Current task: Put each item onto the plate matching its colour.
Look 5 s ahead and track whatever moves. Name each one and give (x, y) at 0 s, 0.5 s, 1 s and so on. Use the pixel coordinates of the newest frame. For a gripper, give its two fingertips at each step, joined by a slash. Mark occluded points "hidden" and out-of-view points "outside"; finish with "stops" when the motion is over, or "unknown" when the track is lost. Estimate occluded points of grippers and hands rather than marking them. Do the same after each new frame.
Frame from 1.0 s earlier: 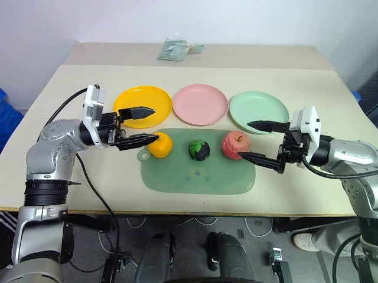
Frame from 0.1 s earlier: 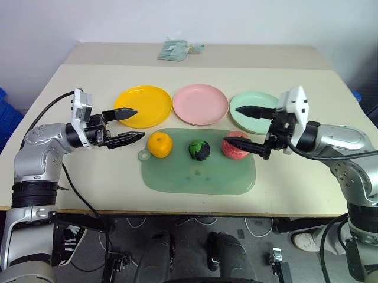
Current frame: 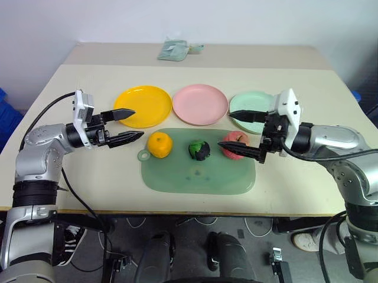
orange: (159, 145) (159, 145) (159, 145) (149, 120) (133, 93) (128, 101) (123, 106) stops
dark mangosteen with green top: (199, 150) (199, 150) (199, 150) (199, 150) (199, 150) (198, 150) (196, 150) (195, 150) (196, 150) (208, 138) (232, 117)
left gripper: (135, 112)/(144, 133) (147, 123)/(155, 142) (160, 128)/(167, 149) (145, 108)/(160, 124) (125, 85)/(146, 95) (126, 83)/(146, 92) (135, 104)/(145, 119) (132, 123)/(137, 145) (132, 127)/(138, 150) (136, 121)/(143, 143) (141, 111)/(152, 131)
right gripper: (229, 114)/(217, 143) (218, 116)/(207, 145) (219, 121)/(207, 150) (229, 98)/(212, 123) (238, 80)/(216, 100) (232, 89)/(212, 111) (225, 103)/(208, 126) (202, 124)/(188, 147) (197, 137)/(187, 158) (211, 126)/(199, 140) (236, 103)/(219, 112)

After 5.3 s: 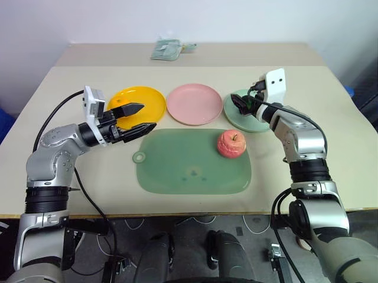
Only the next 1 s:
pink-red apple: (232, 144) (233, 144) (215, 105)
left gripper: (145, 106)/(157, 124) (145, 129)/(146, 151) (140, 111)/(150, 126)
right gripper: (250, 90)/(231, 94) (238, 122)/(222, 138) (223, 94)/(205, 111)

